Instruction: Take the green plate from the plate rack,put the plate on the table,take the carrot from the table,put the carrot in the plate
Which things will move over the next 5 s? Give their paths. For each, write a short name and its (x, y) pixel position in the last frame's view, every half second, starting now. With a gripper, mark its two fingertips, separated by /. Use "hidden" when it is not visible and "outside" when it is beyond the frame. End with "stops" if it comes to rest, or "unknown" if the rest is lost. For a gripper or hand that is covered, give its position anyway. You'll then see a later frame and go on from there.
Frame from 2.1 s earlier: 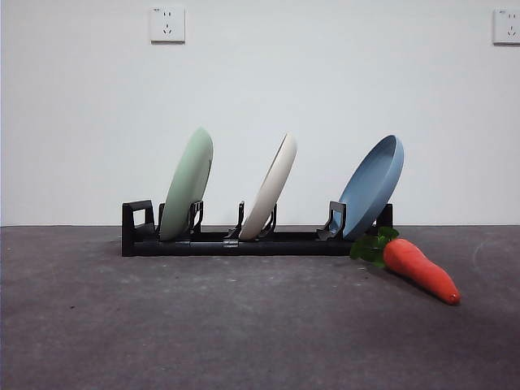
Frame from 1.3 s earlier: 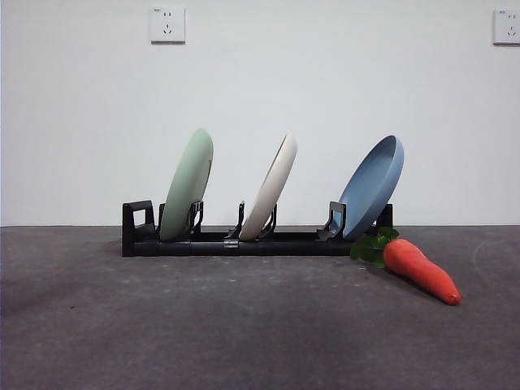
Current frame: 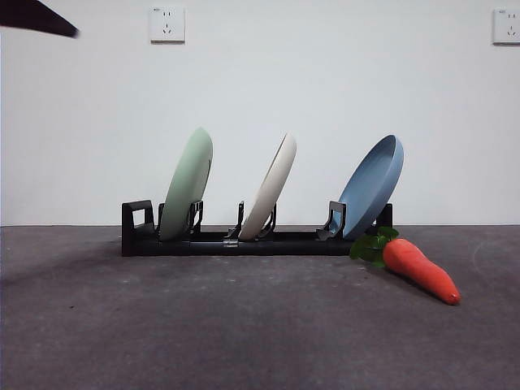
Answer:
green plate: (187, 184) (187, 184) (187, 184) (187, 181) (160, 66) (221, 164) (235, 246) (236, 277) stops
left gripper: (78, 34)/(110, 0) (168, 133)/(214, 114) (181, 164)/(214, 157) (198, 153)/(206, 155) (179, 26)/(185, 30) (241, 154)/(246, 168) (250, 256)/(259, 275) (252, 220)/(278, 245) (256, 105)/(304, 136) outside outside
right gripper: outside outside outside outside outside outside outside outside (420, 101)/(487, 139) (379, 239)/(436, 240) (383, 268)/(415, 258)

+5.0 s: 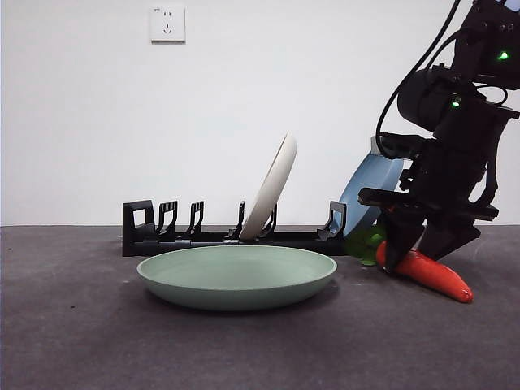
orange carrot with green leaves: (410, 266) (270, 177) (234, 254) (229, 261) stops
right gripper: (388, 271)/(420, 262) (253, 182)/(284, 178) (217, 258)/(256, 256) (236, 200)/(305, 221) (334, 32)/(411, 89) outside outside outside outside outside outside

